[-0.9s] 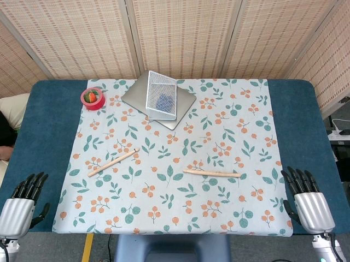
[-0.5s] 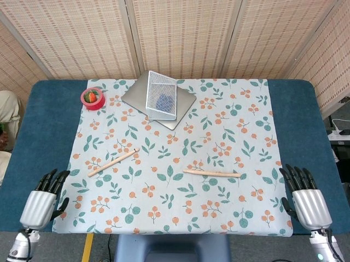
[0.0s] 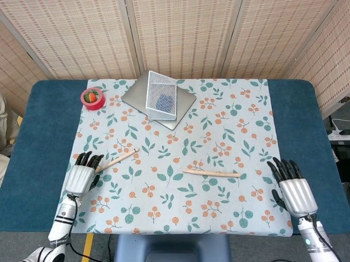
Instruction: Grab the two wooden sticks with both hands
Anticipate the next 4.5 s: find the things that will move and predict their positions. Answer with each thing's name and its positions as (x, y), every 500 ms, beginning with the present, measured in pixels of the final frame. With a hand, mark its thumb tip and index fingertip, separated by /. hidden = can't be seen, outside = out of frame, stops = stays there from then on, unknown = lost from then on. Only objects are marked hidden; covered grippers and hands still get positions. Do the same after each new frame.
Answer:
wooden stick: (114, 162) (114, 162) (114, 162) (113, 161) (108, 164) (103, 165) (102, 164) (97, 158) (107, 159) (128, 166)
wooden stick: (212, 174) (212, 174) (212, 174) (212, 174) (212, 174) (211, 174) (209, 178) (203, 178) (188, 178) (173, 179)
left robot hand: (98, 176)/(103, 156) (101, 172)/(104, 157) (101, 172)/(103, 159) (99, 171)/(100, 161) (92, 175)/(94, 165) (87, 175)/(89, 165) (86, 175)/(88, 165) (82, 170)/(83, 160) (92, 170)/(93, 160) (111, 176)/(113, 166)
right robot hand: (273, 190)/(267, 162) (271, 187)/(264, 159) (270, 188)/(262, 160) (263, 188)/(255, 163) (237, 181)/(233, 169) (223, 176)/(222, 168) (219, 178)/(217, 169) (215, 180)/(212, 169) (202, 181)/(199, 169) (188, 182)/(184, 169)

